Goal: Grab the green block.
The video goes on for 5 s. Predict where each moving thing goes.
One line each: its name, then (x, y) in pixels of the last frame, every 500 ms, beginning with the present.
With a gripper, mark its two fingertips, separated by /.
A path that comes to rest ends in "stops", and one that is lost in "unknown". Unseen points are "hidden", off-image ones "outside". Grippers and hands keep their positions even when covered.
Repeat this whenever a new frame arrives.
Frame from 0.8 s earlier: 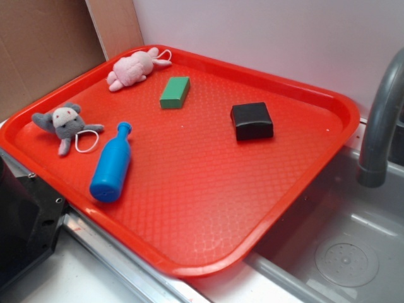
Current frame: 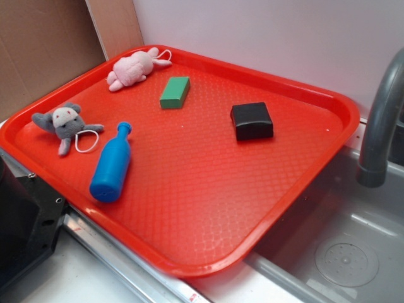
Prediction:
green block: (175, 92) (175, 92) (175, 92) (175, 92) (175, 92) (175, 92) (175, 92) (175, 93) (175, 93) (178, 75) (182, 43)
robot's right gripper: outside outside (153, 2)/outside (159, 38)/(199, 35) (159, 40)/(199, 37) (165, 54)/(205, 52) (170, 76)/(210, 75) (158, 84)/(197, 83) (176, 89)/(214, 87) (180, 90)/(207, 89) (194, 59)/(221, 59)

